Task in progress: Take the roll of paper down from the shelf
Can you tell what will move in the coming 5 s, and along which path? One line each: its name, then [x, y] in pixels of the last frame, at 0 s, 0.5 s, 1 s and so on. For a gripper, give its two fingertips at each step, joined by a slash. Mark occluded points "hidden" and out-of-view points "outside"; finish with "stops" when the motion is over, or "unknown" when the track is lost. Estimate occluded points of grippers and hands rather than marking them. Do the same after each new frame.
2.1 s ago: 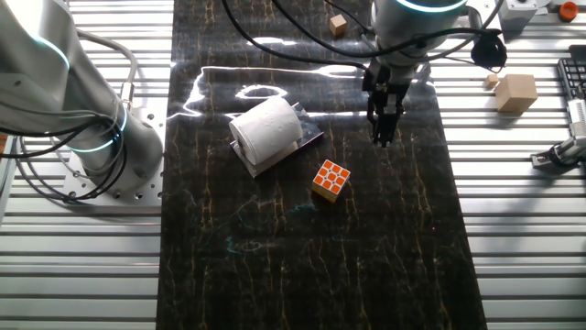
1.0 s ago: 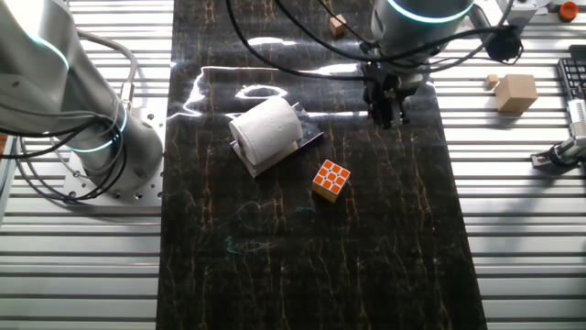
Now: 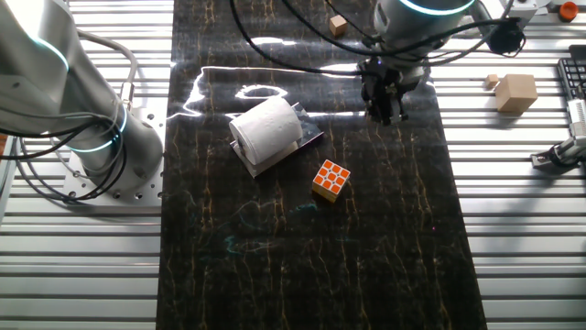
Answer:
gripper: [369, 120]/[369, 120] [355, 116]/[355, 116] [335, 114]/[335, 114] [334, 115]/[334, 115] [335, 115]/[335, 115] [335, 115]/[335, 115] [333, 115]/[333, 115] [325, 115]/[325, 115] [293, 122]/[293, 122] [284, 124]/[287, 131] [280, 117]/[290, 139]

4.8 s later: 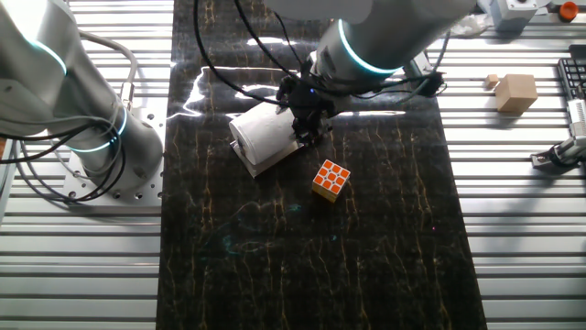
gripper: [282, 121]/[289, 135] [280, 112]/[292, 145] [281, 112]/[292, 151] [280, 113]/[293, 151] [279, 114]/[295, 150] [279, 113]/[295, 150] [278, 112]/[294, 149] [278, 103]/[294, 139] stops

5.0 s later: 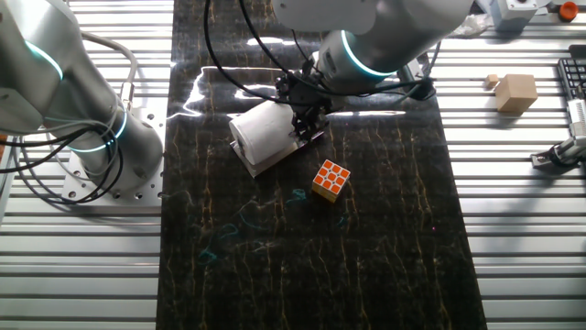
white paper roll: [266, 130] [266, 129] [265, 127] [265, 122] [266, 120] [268, 120] [276, 118] [290, 112] [299, 109] stops
gripper: [279, 107]/[292, 138] [281, 112]/[289, 132] [281, 108]/[288, 128] [280, 102]/[288, 122] [280, 100]/[288, 120] [282, 99]/[290, 119] [291, 99]/[300, 118] [307, 94]/[315, 113] [312, 88]/[320, 106] stops

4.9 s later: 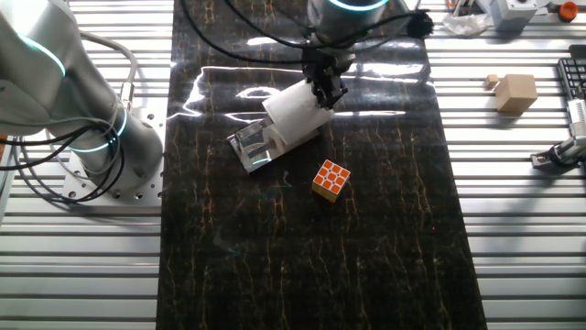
white paper roll: [299, 111] [299, 111] [299, 111] [299, 111] [299, 111] [299, 111] [299, 111] [314, 100] [330, 90] [345, 79] [366, 78]
gripper: [311, 89]/[319, 106] [313, 88]/[321, 105] [312, 88]/[320, 104] [312, 89]/[320, 106] [311, 89]/[319, 106] [312, 89]/[318, 107] [312, 91]/[318, 106] [322, 87]/[329, 102] [343, 76]/[350, 90] [357, 58]/[362, 73] [356, 57]/[363, 73]

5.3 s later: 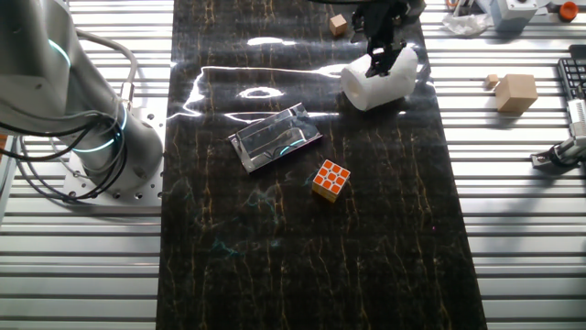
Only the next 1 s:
gripper: [355, 52]/[366, 76] [355, 50]/[363, 75] [330, 52]/[331, 59]

